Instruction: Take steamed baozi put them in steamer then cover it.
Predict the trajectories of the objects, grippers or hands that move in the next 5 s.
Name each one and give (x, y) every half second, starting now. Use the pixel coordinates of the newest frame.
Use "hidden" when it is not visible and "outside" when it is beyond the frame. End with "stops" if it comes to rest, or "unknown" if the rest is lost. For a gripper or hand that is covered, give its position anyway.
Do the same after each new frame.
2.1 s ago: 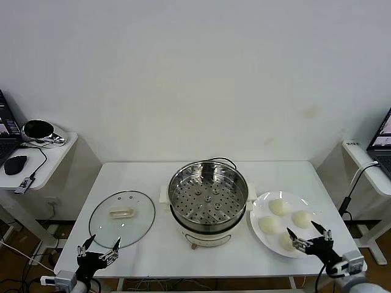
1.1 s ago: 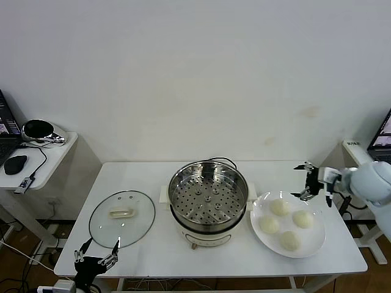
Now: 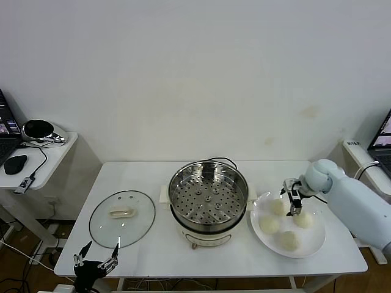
white baozi: (279, 207) (279, 207) (279, 207) (280, 197) (258, 160) (230, 162) (203, 164) (206, 176) (206, 179) stops
robot's right gripper: (283, 205) (283, 206) (283, 205) (280, 184) (250, 150) (215, 149) (207, 164) (209, 174) (207, 176) (208, 171) (231, 143)

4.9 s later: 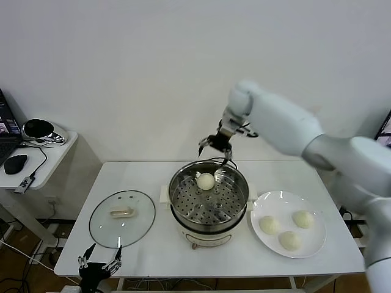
white baozi: (269, 225) (269, 225) (269, 225) (269, 225) (269, 225) (269, 225) (269, 225) (269, 225) (276, 215) (272, 184) (237, 169)
robot's left gripper: (109, 246) (112, 242) (114, 242) (113, 244) (113, 246) (113, 247) (113, 248) (113, 249) (113, 246) (113, 241) (112, 238)
robot's right gripper: (222, 148) (279, 149) (290, 183) (277, 201) (275, 214) (272, 222) (271, 224) (272, 223) (280, 210) (269, 171) (228, 169)

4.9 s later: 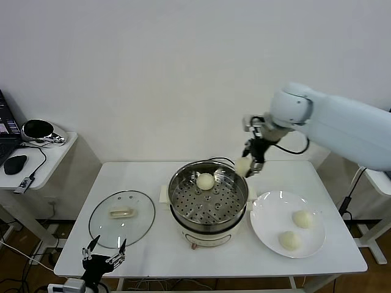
white baozi: (244, 167) (210, 177) (191, 190) (184, 199) stops
robot's right gripper: (236, 168) (207, 179) (190, 191) (185, 196) (202, 175) (264, 173) (290, 206) (294, 226) (292, 234) (291, 237) (291, 238)

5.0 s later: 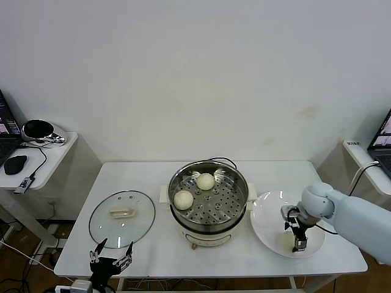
white baozi: (290, 240) (293, 236) (285, 195) (244, 163) (223, 171) (207, 187) (206, 209) (206, 214) stops
robot's left gripper: (119, 242) (120, 241) (120, 237) (117, 236) (116, 236) (115, 236) (114, 235) (114, 236) (115, 236) (116, 231) (118, 236)
robot's right gripper: (291, 238) (294, 232) (281, 184) (238, 158) (213, 170) (207, 190) (206, 213) (208, 213) (207, 204) (242, 173) (288, 183)

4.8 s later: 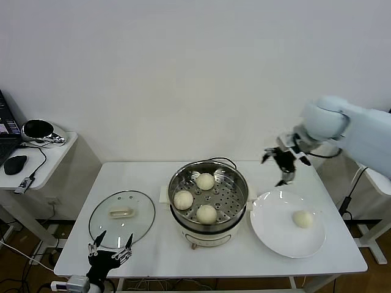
white baozi: (302, 219) (302, 219) (302, 219) (302, 219) (303, 216) (303, 214) (289, 194) (268, 183) (248, 185) (228, 188) (225, 190)
robot's left gripper: (118, 234) (116, 239) (116, 242) (117, 244) (117, 244) (118, 243) (118, 239) (113, 237) stops
robot's right gripper: (278, 176) (302, 201) (308, 213) (305, 216) (304, 216) (305, 215) (294, 192) (255, 171) (229, 177) (227, 186) (228, 189)

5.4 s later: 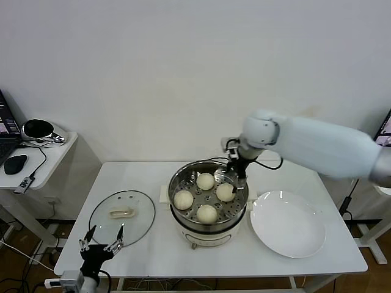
robot's left gripper: (110, 228) (114, 224) (123, 222) (116, 213) (110, 214) (112, 210) (114, 206) (116, 202) (115, 199) (116, 201) (114, 201)
robot's right gripper: (233, 179) (251, 148) (262, 148) (303, 191) (316, 206) (318, 209) (319, 212) (318, 215) (318, 218) stops

